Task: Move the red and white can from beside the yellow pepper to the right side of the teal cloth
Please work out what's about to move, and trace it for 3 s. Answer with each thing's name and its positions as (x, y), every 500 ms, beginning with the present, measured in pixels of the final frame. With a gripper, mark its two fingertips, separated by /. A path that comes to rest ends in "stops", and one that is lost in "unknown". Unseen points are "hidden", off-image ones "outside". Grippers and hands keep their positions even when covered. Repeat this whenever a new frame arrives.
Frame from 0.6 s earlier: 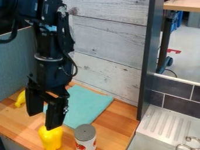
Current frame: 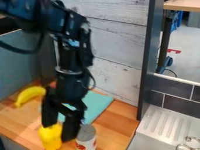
red and white can: (85, 140) (85, 140) (85, 140) (95, 133) (104, 125) (105, 122) (107, 120)
black robot gripper: (49, 125)/(69, 140) outside outside outside (90, 129)/(110, 139) (89, 124)/(109, 133) (88, 118)/(107, 127)

